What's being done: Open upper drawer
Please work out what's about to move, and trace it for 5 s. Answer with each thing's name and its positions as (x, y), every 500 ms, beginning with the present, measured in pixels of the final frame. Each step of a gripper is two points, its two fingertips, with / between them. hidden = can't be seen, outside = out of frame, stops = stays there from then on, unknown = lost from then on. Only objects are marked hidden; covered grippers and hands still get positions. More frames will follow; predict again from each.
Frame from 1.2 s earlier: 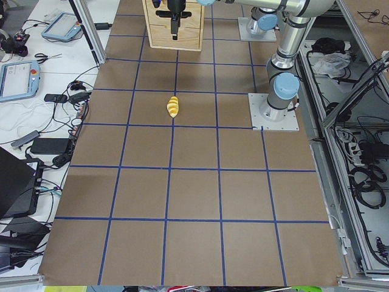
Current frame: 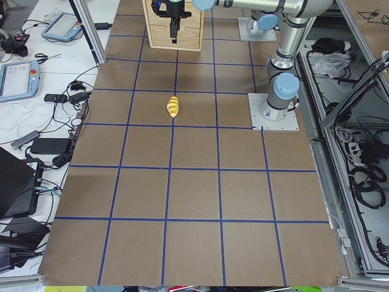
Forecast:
robot gripper: (174, 43)/(174, 40) (169, 40)/(170, 37) (164, 38)/(165, 35) (164, 35)/(164, 32) (167, 31)/(167, 29) (170, 29)/(170, 27) (171, 29)/(171, 27) (171, 31)/(171, 28) (170, 32)/(170, 30) (169, 35)/(169, 32) (167, 38)/(167, 35)

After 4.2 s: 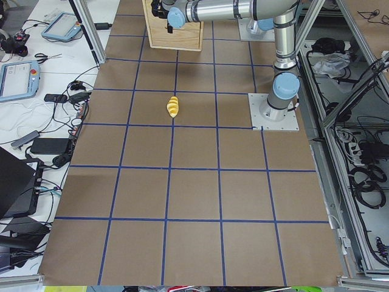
wooden drawer with black handle: (174, 12) (173, 15) (173, 17) (173, 20) (172, 23) (171, 26) stops
robot gripper: (170, 33)/(170, 30) (168, 36)/(168, 33) (166, 39)/(166, 37) (164, 43)/(164, 40) (164, 47)/(164, 44) (164, 51)/(164, 48) (164, 52)/(164, 49) (165, 51)/(165, 48) (168, 48)/(168, 45) (171, 43)/(171, 39) (175, 37)/(175, 34)

